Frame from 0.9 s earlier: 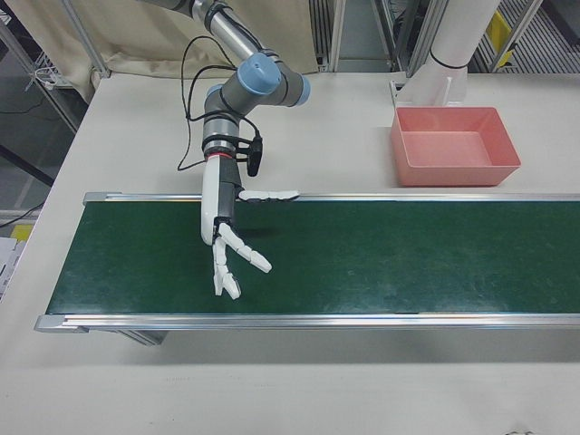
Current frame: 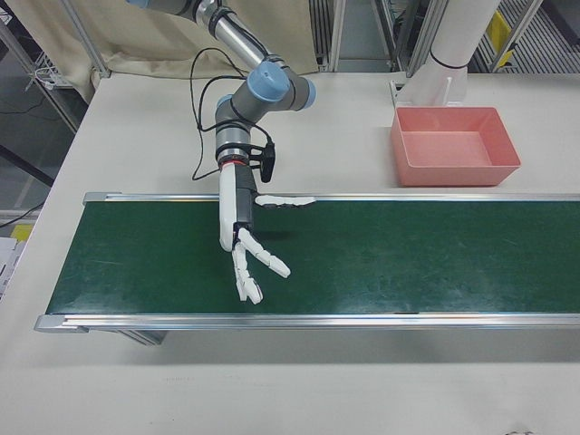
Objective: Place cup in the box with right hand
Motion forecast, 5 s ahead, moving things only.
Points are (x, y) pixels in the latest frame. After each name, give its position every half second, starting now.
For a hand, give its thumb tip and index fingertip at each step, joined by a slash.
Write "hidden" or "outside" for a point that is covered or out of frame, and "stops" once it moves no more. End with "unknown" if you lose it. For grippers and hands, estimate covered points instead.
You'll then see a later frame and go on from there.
blue plastic cup: hidden hidden hidden hidden (576, 247) (551, 244) (511, 241) (459, 240) (410, 240) (361, 238) (318, 233)
white five-fingered robot hand: (314, 199)/(288, 275) (317, 204)/(291, 275) (319, 207)/(294, 275) (322, 204)/(301, 273) (325, 205)/(307, 276) (335, 209)/(318, 278) (343, 209)/(327, 278) (343, 201)/(329, 274) (343, 200)/(330, 273) (342, 204)/(328, 272) (341, 206)/(328, 268)

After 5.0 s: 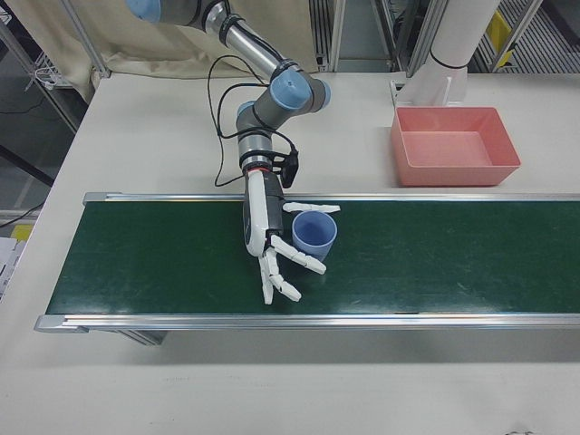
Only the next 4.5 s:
blue plastic cup: (314, 236) (362, 189) (409, 142) (457, 95) (472, 93) (470, 113) (455, 153) stops
white five-fingered robot hand: (339, 208)/(324, 271) (378, 163)/(378, 219) (417, 118)/(431, 167) (456, 73)/(484, 115) (469, 74)/(497, 106) (478, 74)/(506, 106) (484, 70)/(514, 112) (414, 87)/(427, 141) (331, 108)/(322, 176) (248, 129)/(218, 209)

